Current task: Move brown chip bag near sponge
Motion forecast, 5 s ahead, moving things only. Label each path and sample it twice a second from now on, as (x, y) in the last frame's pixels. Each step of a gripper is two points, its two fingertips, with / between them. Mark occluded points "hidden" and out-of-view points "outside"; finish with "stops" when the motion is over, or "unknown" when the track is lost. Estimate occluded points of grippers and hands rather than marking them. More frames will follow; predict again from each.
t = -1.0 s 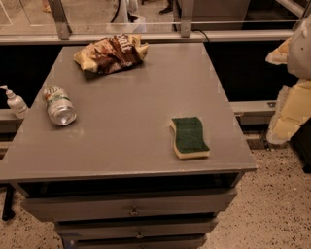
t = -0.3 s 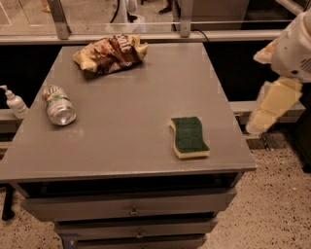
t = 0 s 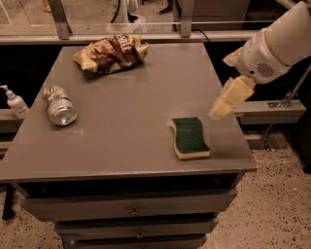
robot gripper: (213, 115)/(225, 60) (184, 94)/(203, 52) (171, 82)/(195, 43) (156, 76)/(181, 36) (141, 71)/(167, 30) (130, 68)/(156, 27) (119, 65)/(145, 23) (113, 66)/(138, 28) (116, 56)/(127, 36) (118, 51)/(126, 39) (121, 46)/(124, 41)

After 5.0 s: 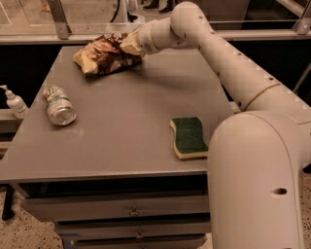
brown chip bag: (109, 53) (116, 53) (133, 49) (151, 53) (164, 62) (168, 75) (173, 86) (178, 93) (180, 96) stops
robot gripper: (121, 46)/(124, 41) (128, 44)/(131, 39) (144, 38)/(148, 33) (163, 42)/(166, 36) (176, 50)/(180, 45) (182, 64)/(185, 58) (190, 76)/(193, 70) (194, 84)/(199, 77) (197, 89)/(202, 82) (191, 101)/(214, 77) (194, 111)/(238, 71)

